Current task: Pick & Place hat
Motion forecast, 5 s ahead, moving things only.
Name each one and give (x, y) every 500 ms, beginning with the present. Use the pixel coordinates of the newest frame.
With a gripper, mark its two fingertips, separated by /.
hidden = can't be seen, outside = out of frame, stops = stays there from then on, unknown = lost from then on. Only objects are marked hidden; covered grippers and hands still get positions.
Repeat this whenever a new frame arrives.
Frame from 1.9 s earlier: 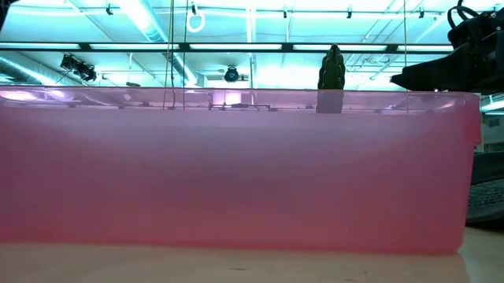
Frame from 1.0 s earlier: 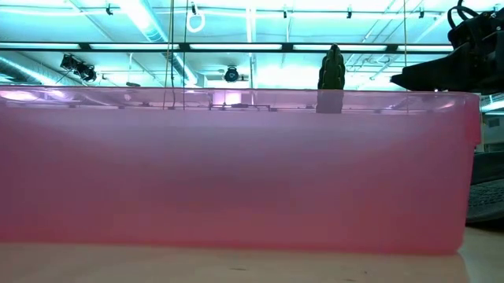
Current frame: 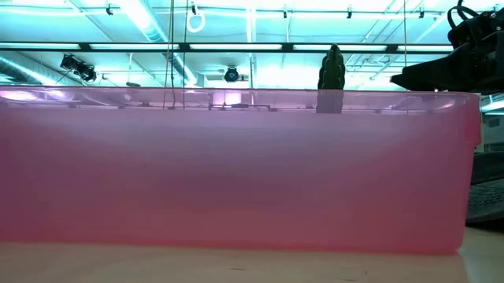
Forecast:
dark grey fabric cap: hidden hidden (172, 99) (191, 106) (216, 115) (240, 124) hidden hidden hidden hidden hidden
robot's left gripper: outside (114, 47)/(114, 48) (185, 68)/(184, 68) (245, 48)/(244, 48) (248, 70)/(248, 70) (253, 87)/(252, 87) (263, 129)/(263, 129) (264, 155)/(264, 155) (264, 156)/(263, 156) (268, 154)/(262, 157) (268, 124)/(260, 132)

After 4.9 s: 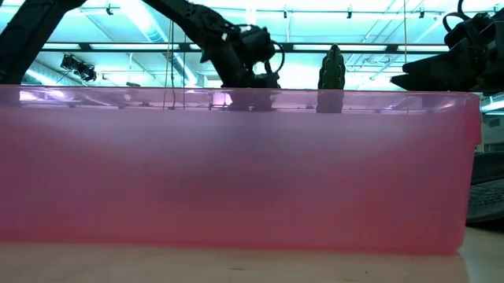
robot's left gripper: (272, 131)/(262, 139) (226, 109)/(223, 112) (197, 102)/(195, 101) (175, 107)/(176, 107) (143, 123)/(149, 124) (121, 143)/(129, 145) (119, 160)/(127, 161) (123, 169)/(124, 169) (133, 157)/(133, 157) (173, 103)/(173, 103) (183, 72)/(183, 72)

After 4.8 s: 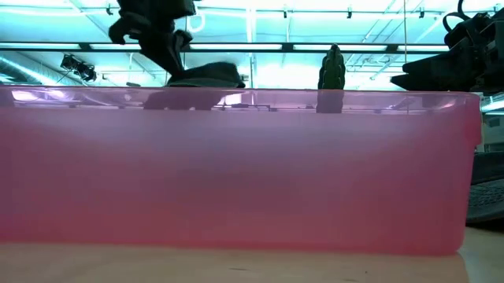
pink translucent plastic bin: (235, 170) (235, 170) (235, 170) (235, 170) (235, 170) (222, 169) (217, 167) stops
black fabric cap: (195, 93) (206, 75) (214, 71) (222, 66) (220, 55) (197, 108) (181, 110) (186, 149) (189, 173) stops
robot's left gripper: (184, 78)/(184, 78) (188, 66)/(188, 66) (205, 54)/(205, 55) (191, 67)/(191, 67) (181, 46)/(181, 46) (167, 95)/(167, 95) (139, 97)/(138, 97) (154, 99)/(140, 101) (195, 95)/(171, 96) (233, 79)/(240, 67) (246, 92)/(263, 81)

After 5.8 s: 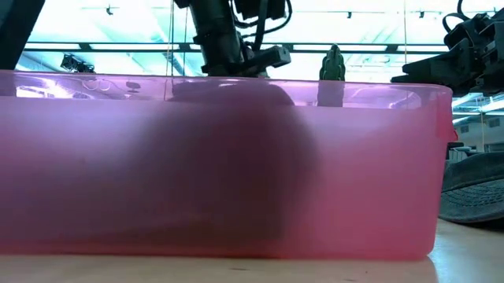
pink translucent plastic bin: (217, 167) (217, 167) (217, 167) (217, 167) (217, 167) (217, 167) (217, 167) (223, 167) (229, 167) (238, 166) (254, 164)
dark grey fabric cap: hidden hidden hidden hidden (240, 119) (242, 102) (228, 75) (221, 89) (216, 115) (215, 135) (222, 129)
black fabric cap: (189, 173) (189, 173) (189, 173) (189, 173) (189, 173) (189, 173) (189, 173) (189, 178) (189, 184) (191, 190) (198, 197)
robot's left gripper: (235, 132)/(257, 126) (227, 152)/(249, 150) (234, 166)/(253, 165) (250, 161)/(250, 161) (251, 105)/(251, 105) (262, 77)/(262, 77) (252, 50)/(252, 50) (246, 29)/(246, 29) (243, 89)/(243, 89) (256, 111)/(256, 110) (276, 95)/(287, 86)

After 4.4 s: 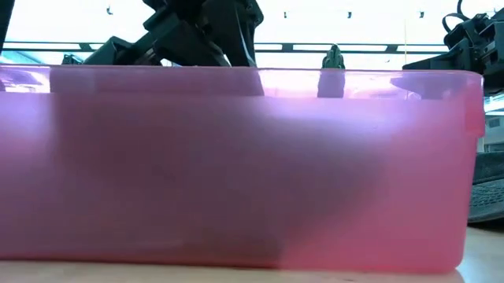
pink translucent plastic bin: (235, 167) (254, 165) (257, 159) (257, 159) (257, 159) (256, 157) (253, 146) (252, 141) (252, 141) (260, 158) (262, 161)
dark grey fabric cap: (213, 135) (224, 135) (213, 106) (213, 106) (213, 106) (213, 105) (217, 98) hidden (193, 102) (206, 108) (209, 109)
black fabric cap: (189, 189) (197, 197) (201, 200) (201, 200) (201, 200) (201, 201) (205, 203) hidden (181, 193) (186, 191) (187, 190)
robot's left gripper: (257, 110)/(257, 110) (274, 98)/(279, 95) (253, 70)/(294, 20) (215, 47)/(218, 16) (212, 64)/(196, 64) (213, 83)/(194, 92) (200, 96)/(195, 97) (183, 93)/(181, 93) (177, 163)/(175, 163) (205, 158)/(204, 159) (228, 87)/(221, 83)

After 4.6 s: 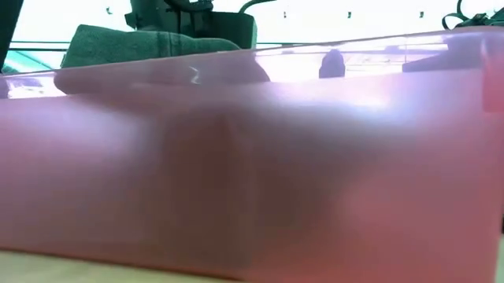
robot's left gripper: (209, 153)/(205, 155) (244, 65)/(238, 56) (301, 43)/(297, 36) (316, 35)/(316, 26) outside (204, 24)/(198, 13) (176, 52)/(171, 41) (161, 39)/(153, 28) (148, 26)/(136, 13) (136, 28)/(123, 14) (137, 49)/(127, 38)

